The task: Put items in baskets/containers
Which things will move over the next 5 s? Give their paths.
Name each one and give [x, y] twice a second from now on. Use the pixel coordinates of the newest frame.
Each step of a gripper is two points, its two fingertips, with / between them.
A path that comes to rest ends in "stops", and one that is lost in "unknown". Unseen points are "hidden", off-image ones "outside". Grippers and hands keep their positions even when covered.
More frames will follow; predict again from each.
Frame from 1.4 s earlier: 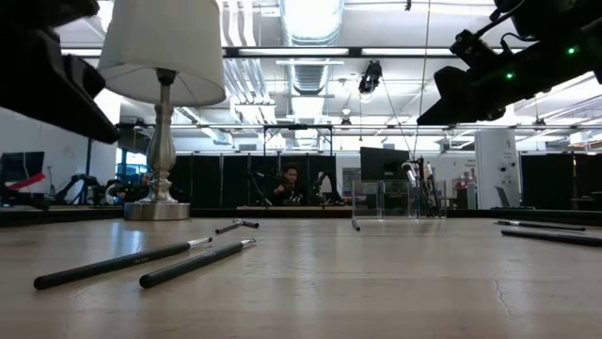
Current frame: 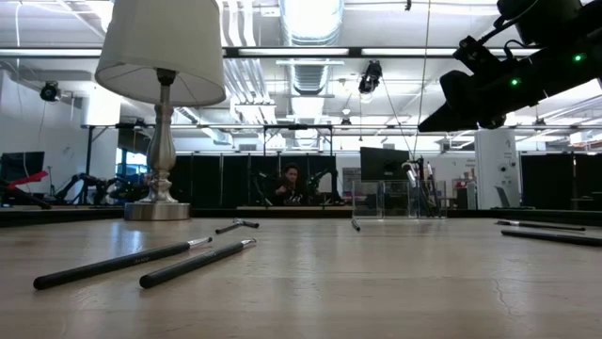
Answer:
robot's left gripper: outside outside outside outside outside outside outside outside outside [4, 154]/[3, 154] outside

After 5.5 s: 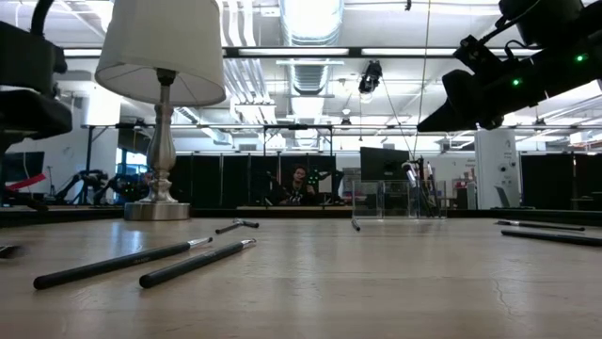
large makeup brush with silver ferrule: [3, 251] [40, 254] [77, 256] [117, 272] [33, 294] [83, 292] [94, 276] [117, 260] [141, 252] [160, 250] [164, 249]
slim black makeup brush with lettering: [123, 262] [133, 262] [142, 262] [197, 263] [217, 266] [220, 265] [230, 263] [241, 261] [252, 260] [262, 259] [264, 259]
slim black makeup brush: [197, 263] [197, 263] [197, 263] [209, 263] [248, 264] [258, 264] [269, 264] [281, 265] stops
robot's left gripper: outside outside [47, 177]/[46, 177] [160, 126]/[160, 126] [106, 185]/[95, 186] [78, 267]/[31, 283] [79, 313]/[72, 317] [121, 262]/[119, 263] [145, 239]/[144, 239] [157, 229]/[157, 229] [161, 227]/[161, 227]
robot's right gripper: [417, 129]/[417, 129] [417, 128]/[417, 128] [414, 127]/[414, 127] [379, 118]/[379, 119] [331, 144]/[331, 144] [326, 142]/[326, 142] [326, 141]/[326, 141] [315, 141]/[315, 142] [233, 231]/[236, 227] [215, 236]/[221, 234] [218, 238]/[227, 238]

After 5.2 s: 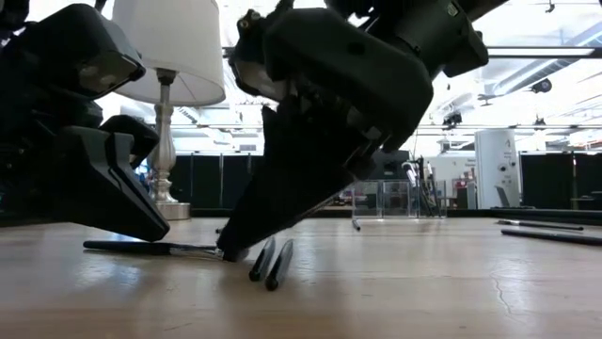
large makeup brush with silver ferrule: [165, 249] [164, 249] [150, 250] [150, 225] [149, 200] [170, 152] [205, 87] [252, 43] [272, 24] [274, 23] [327, 64]
robot's left gripper: [162, 226]/[162, 226] [162, 225]/[162, 225] [159, 177]/[156, 178] [146, 185]/[127, 188] [130, 202]/[115, 203] [132, 204]/[129, 204] [199, 132]/[197, 131] [271, 48]/[271, 47] [279, 44]/[279, 42] [280, 50]/[279, 42] [239, 58]/[236, 47]
robot's right gripper: [225, 245]/[232, 245] [234, 253]/[238, 253] [238, 254]/[238, 253] [225, 211]/[226, 211] [220, 193]/[220, 193] [235, 162]/[236, 162] [311, 114]/[312, 114] [311, 37]/[311, 47] outside outside [318, 4]/[319, 6]

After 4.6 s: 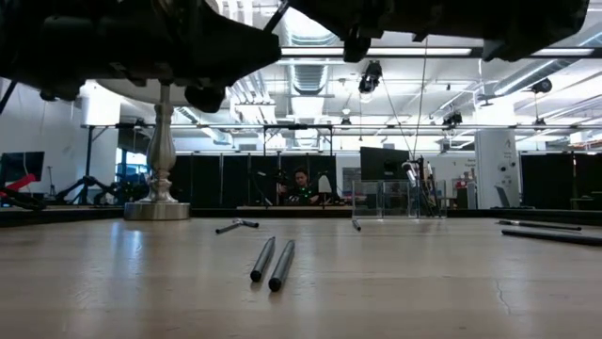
large makeup brush with silver ferrule: [274, 23] [340, 75] [395, 125] [385, 168] [381, 188] stops
black eyebrow comb brush: [540, 225] [540, 225] [540, 225] [540, 225] [540, 225] [540, 225] [540, 225] [540, 225] [540, 225] [531, 225] [518, 225]
robot's left gripper: [279, 55]/[278, 46] [225, 63]/[222, 52] [209, 62]/[204, 50] [208, 62]/[204, 50] [208, 64]/[203, 52] [208, 65]/[203, 54] [208, 69]/[203, 58] [207, 73]/[205, 67] [205, 93]/[205, 93] [210, 84]/[210, 84] [209, 89]/[209, 89]
robot's right gripper: outside [331, 30]/[332, 31] [387, 116]/[388, 117] [383, 170]/[384, 170] [372, 172]/[373, 173] [377, 175]/[379, 176] [372, 166]/[381, 170] [387, 133]/[388, 134] [429, 144]/[430, 144] [512, 199]/[513, 199] [509, 213]/[517, 214]

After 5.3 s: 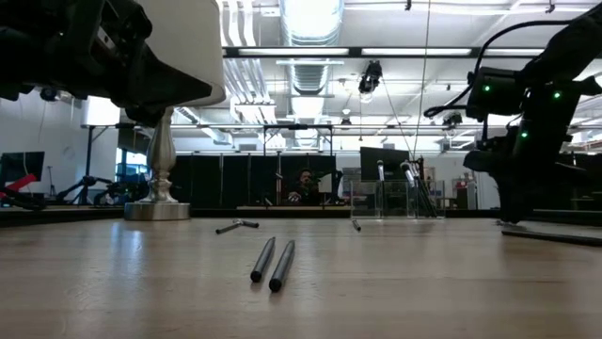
black eyebrow comb brush: [511, 225] [483, 224] [468, 223] [452, 223] [442, 222] [426, 221] [424, 221] [424, 221] [424, 221] [422, 220] [412, 211]
robot's left gripper: [209, 89]/[209, 89] [209, 89]/[209, 89] [209, 89]/[209, 89] [209, 89]/[209, 88] [208, 90]/[208, 90] [208, 90]/[208, 90] [208, 92]/[208, 92] [208, 93]/[208, 93] [208, 95]/[208, 95] [208, 100]/[208, 100] [216, 110]/[216, 110]
robot's right gripper: [508, 226]/[515, 226] [494, 216]/[502, 217] [485, 223]/[500, 226] [461, 198]/[476, 201] [454, 223]/[473, 226] [434, 213]/[450, 216] [426, 213]/[441, 216] [438, 203]/[442, 203] [457, 211]/[461, 209] [464, 231]/[467, 229] [455, 209]/[455, 209]

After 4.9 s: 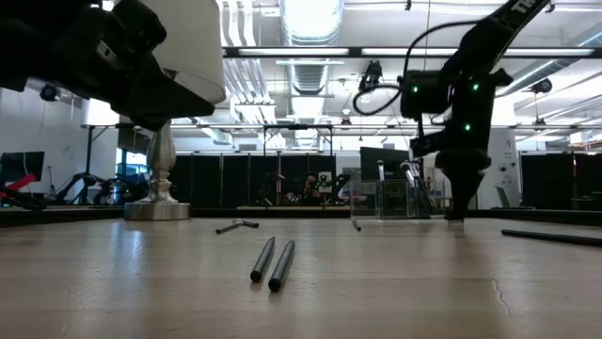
black eyebrow comb brush: [415, 217] [399, 190] [372, 169] [337, 145] [326, 131] [327, 130] [323, 133] [313, 146] [294, 97] [275, 48] [269, 31]
robot's left gripper: [211, 108]/[211, 108] [261, 138]/[261, 138] [317, 141]/[317, 145] [305, 153]/[303, 163] [284, 166]/[283, 169] [289, 148]/[287, 150] [282, 155]/[282, 155] [276, 172]/[276, 172] [248, 63]/[248, 63] [270, 66]/[270, 66] [273, 66]/[273, 66]
robot's right gripper: [458, 215]/[458, 215] [453, 191]/[452, 191] [439, 174]/[438, 175] [401, 147]/[400, 147] [395, 134]/[395, 134] [399, 131]/[399, 131] [396, 124]/[396, 125] [392, 125]/[389, 126] [352, 50]/[352, 50] outside/[313, 12] outside/[302, 12]

